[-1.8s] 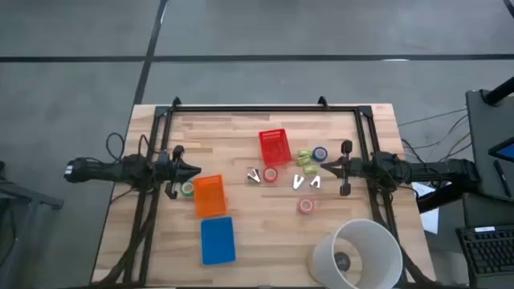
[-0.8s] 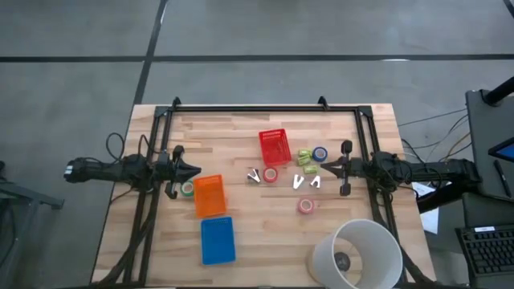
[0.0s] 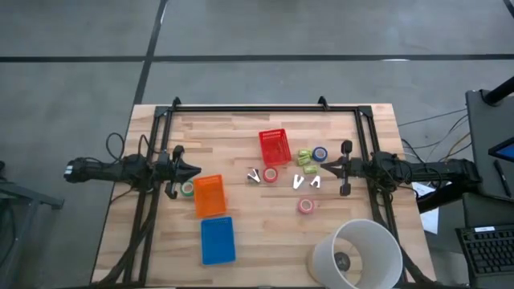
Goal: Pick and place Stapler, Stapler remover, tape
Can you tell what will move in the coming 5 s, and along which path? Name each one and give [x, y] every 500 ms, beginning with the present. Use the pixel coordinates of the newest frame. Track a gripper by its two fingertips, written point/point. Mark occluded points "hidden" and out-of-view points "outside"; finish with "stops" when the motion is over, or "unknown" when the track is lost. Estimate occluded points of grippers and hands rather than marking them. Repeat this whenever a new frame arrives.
blue tape roll: [320, 153] [320, 153] [320, 153] [320, 153] [320, 153] [320, 153] [320, 153] [319, 154] [316, 153] [304, 146] [285, 140]
robot's right gripper: [320, 166]/[320, 166] [320, 166]/[320, 166] [320, 161]/[320, 161] [319, 160]/[320, 159] [321, 154]/[325, 152] [322, 153]/[328, 152] [322, 152]/[327, 151] [323, 155]/[327, 154] [323, 153]/[324, 153] [309, 140]/[310, 139] [284, 135]/[285, 134]

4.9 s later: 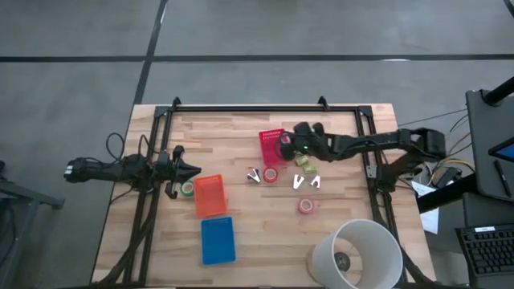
blue tape roll: [286, 140] [281, 141] [277, 142] stops
pink tape roll: [305, 206] [305, 206] [305, 206] [305, 206] [305, 206] [305, 206] [305, 206] [305, 206] [305, 206] [305, 205] [300, 195]
robot's right gripper: [289, 135]/[290, 135] [276, 132]/[277, 131] [277, 135]/[278, 135] [275, 136]/[279, 134] [276, 149]/[279, 146] [273, 169]/[275, 166] [291, 184]/[293, 182] [302, 203]/[305, 201] [310, 203]/[314, 200] [309, 202]/[312, 201] [302, 190]/[304, 189]

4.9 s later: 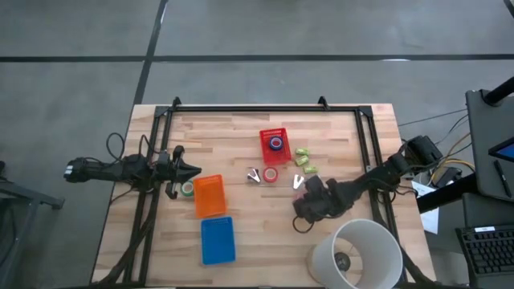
pink tape roll: [303, 201] [289, 172] [277, 146] [275, 139] [275, 139] hidden [275, 139] stops
robot's right gripper: [305, 194]/[306, 193] [291, 167]/[293, 166] [281, 140]/[283, 139] [278, 136]/[280, 136] [279, 138]/[281, 137] [278, 137]/[282, 136] [267, 141]/[274, 137] [258, 166]/[263, 160] [262, 184]/[265, 178] [269, 181]/[272, 176] [268, 180]/[271, 175]

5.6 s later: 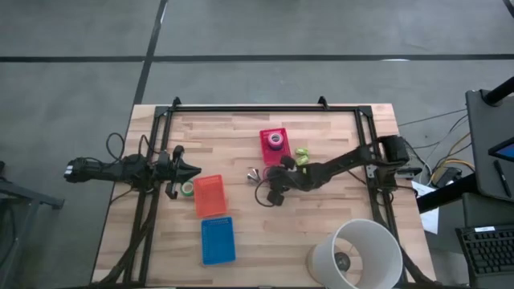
red tape roll: [270, 174] hidden hidden hidden hidden hidden hidden hidden hidden hidden [272, 156]
robot's right gripper: [267, 183]/[269, 178] [263, 184]/[264, 181] [257, 179]/[257, 178] [266, 156]/[268, 155] [271, 157]/[273, 156] [272, 160]/[274, 158] [268, 159]/[273, 155] [263, 154]/[267, 150] [250, 156]/[253, 153] [265, 165]/[265, 165] [290, 171]/[290, 171]

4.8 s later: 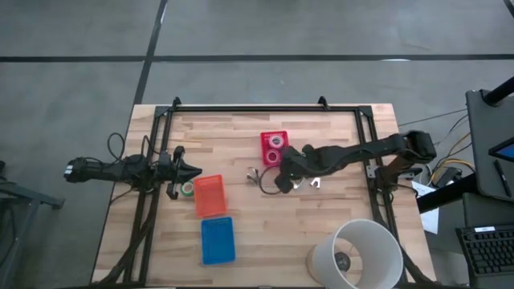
robot's right gripper: [286, 168]/[286, 168] [296, 172]/[296, 172] [306, 168]/[306, 168] [306, 171]/[309, 166] [315, 177]/[325, 174] [318, 186]/[326, 184] [319, 186]/[324, 185] [318, 186]/[322, 184] [318, 181]/[322, 180] [319, 181]/[321, 180] [309, 177]/[309, 177]

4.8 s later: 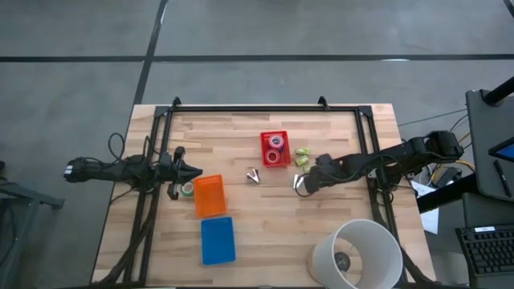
purple and silver staple remover: hidden [293, 173] [283, 173] [273, 172] [267, 169] [265, 169] [265, 170] [265, 173] [264, 177] stops
robot's left gripper: [202, 173]/[202, 174] [202, 173]/[202, 174] [202, 173]/[202, 174] [202, 170]/[202, 171] [189, 157]/[189, 159] [199, 173]/[198, 175] [210, 153]/[210, 154] [222, 168]/[222, 169] [245, 177]/[244, 184] [259, 183]/[258, 191] [262, 183]/[260, 191]
robot's right gripper: [318, 180]/[318, 180] [302, 174]/[302, 174] [287, 175]/[287, 175] [276, 173]/[276, 173] [272, 168]/[272, 168] [271, 167]/[271, 167] [272, 168]/[272, 168] [270, 170]/[270, 170] [270, 175]/[270, 175] stops

